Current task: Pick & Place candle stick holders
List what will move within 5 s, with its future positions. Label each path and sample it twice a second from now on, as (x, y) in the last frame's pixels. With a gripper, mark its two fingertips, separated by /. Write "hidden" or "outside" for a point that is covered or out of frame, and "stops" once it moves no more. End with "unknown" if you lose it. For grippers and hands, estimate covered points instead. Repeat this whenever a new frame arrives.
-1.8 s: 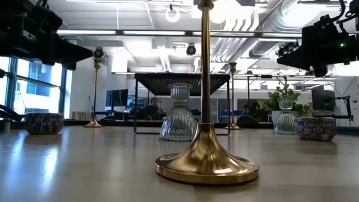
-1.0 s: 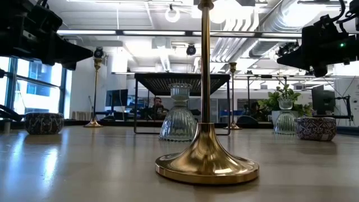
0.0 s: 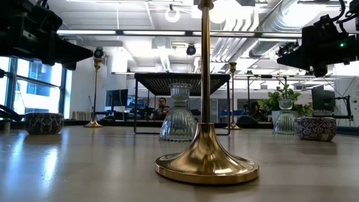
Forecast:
tall brass candlestick holder: (233, 96) (233, 96) (233, 96) (233, 96) (233, 96) (233, 96) (233, 96) (233, 96) (231, 91) (222, 64) (214, 43)
robot's left gripper: (90, 56)/(89, 56) (90, 56)/(89, 56) (90, 57)/(89, 55) (93, 60)/(93, 60) (95, 60)/(95, 60) (97, 55)/(97, 55) stops
robot's right gripper: (278, 62)/(278, 62) (278, 62)/(278, 62) (281, 52)/(281, 52) (288, 41)/(288, 41) (276, 48)/(276, 48) (247, 70)/(247, 70) (238, 78)/(242, 79) (228, 82)/(236, 84) (227, 82)/(228, 82) (224, 50)/(224, 50) (209, 39)/(210, 40)

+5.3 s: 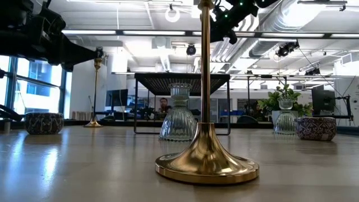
robot's left gripper: (96, 58)/(96, 58) (96, 58)/(96, 58) (96, 58)/(96, 58) (96, 58)/(96, 58) (96, 58)/(96, 58) (95, 60)/(95, 60) (95, 60)/(95, 60) (95, 61)/(95, 61) (95, 61)/(95, 61) (96, 72)/(96, 72) (92, 59)/(95, 58)
robot's right gripper: (202, 42)/(203, 43) (200, 47)/(201, 47) (200, 48)/(200, 48) (200, 49)/(200, 49) (199, 49)/(200, 49) (199, 50)/(201, 50) (197, 46)/(203, 49) (199, 35)/(206, 39) (225, 46)/(228, 47) (232, 47)/(232, 47) (232, 42)/(232, 42)

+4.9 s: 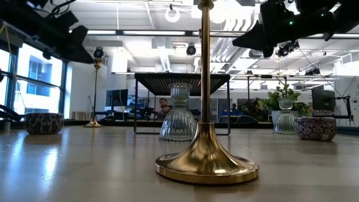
tall brass candlestick holder: (95, 93) (95, 93) (95, 93) (97, 93) (115, 54) (157, 49) (177, 50) (181, 55) (182, 56) stops
robot's left gripper: (92, 60)/(94, 59) (91, 70)/(99, 68) (100, 76)/(109, 75) (104, 77)/(107, 77) (121, 34)/(121, 34) (167, 26)/(167, 26) (183, 38)/(184, 38) (185, 44)/(185, 44) (184, 45)/(185, 45) (186, 47)/(186, 47) (186, 49)/(188, 48)

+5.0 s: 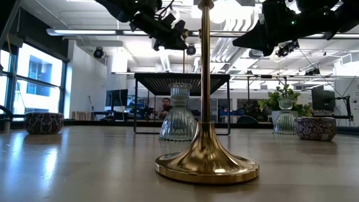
shorter brass candlestick holder: (206, 88) (206, 88) (206, 88) (204, 87) (197, 87) (191, 87) (187, 87) (181, 84) (176, 74) (173, 56) (170, 37)
robot's left gripper: (186, 49)/(188, 48) (180, 41)/(183, 38) (168, 39)/(168, 38) (135, 34)/(135, 34) (134, 37)/(134, 37) (133, 39)/(133, 38) (133, 39)/(133, 39) (133, 40)/(133, 39) (131, 46)/(131, 45) (137, 33)/(131, 23) (175, 21)/(170, 2)
robot's right gripper: (232, 44)/(232, 44) (232, 44)/(232, 44) (234, 35)/(234, 35) (264, 44)/(261, 49) (227, 71)/(208, 87) (194, 65)/(182, 81) (196, 61)/(179, 87) (174, 67)/(166, 78) (169, 64)/(167, 66) (170, 40)/(170, 41) (165, 33)/(165, 34)

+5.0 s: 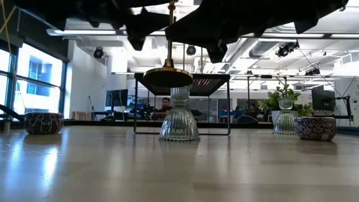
shorter brass candlestick holder: (170, 37) (170, 38) (168, 20) (153, 18) (156, 46) (164, 63) (165, 67) stops
robot's left gripper: (175, 21)/(170, 2) (184, 11)/(181, 1) outside outside (163, 45)/(164, 45) (172, 54)/(172, 54) (171, 56)/(172, 56) (172, 61)/(173, 60) (172, 62)/(173, 61) (171, 60)/(173, 59) (165, 53)/(168, 51)
robot's right gripper: (165, 33)/(165, 34) (165, 34)/(166, 35) (170, 31)/(172, 42) (185, 32)/(186, 38) (181, 40)/(181, 41) stops

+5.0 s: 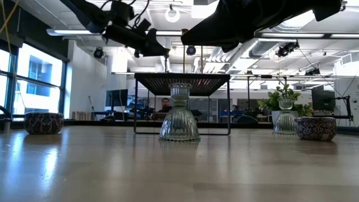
patterned round candle tin: (316, 128) (316, 128) (316, 128) (316, 128) (316, 128) (316, 128) (316, 128) (314, 128) (314, 129) (299, 107) (251, 43)
robot's left gripper: (165, 53)/(168, 51) (146, 46)/(146, 45) (133, 56)/(133, 56) (131, 59)/(131, 59) (129, 64)/(129, 63) stops
robot's right gripper: (181, 40)/(181, 40) (181, 40)/(181, 40) (275, 59)/(275, 59) (348, 95)/(356, 98) (309, 101)/(322, 101) (313, 104)/(328, 105) (301, 117)/(318, 116) (301, 125)/(317, 123) (302, 130)/(314, 129) (296, 114)/(304, 116) (228, 40)/(240, 47)

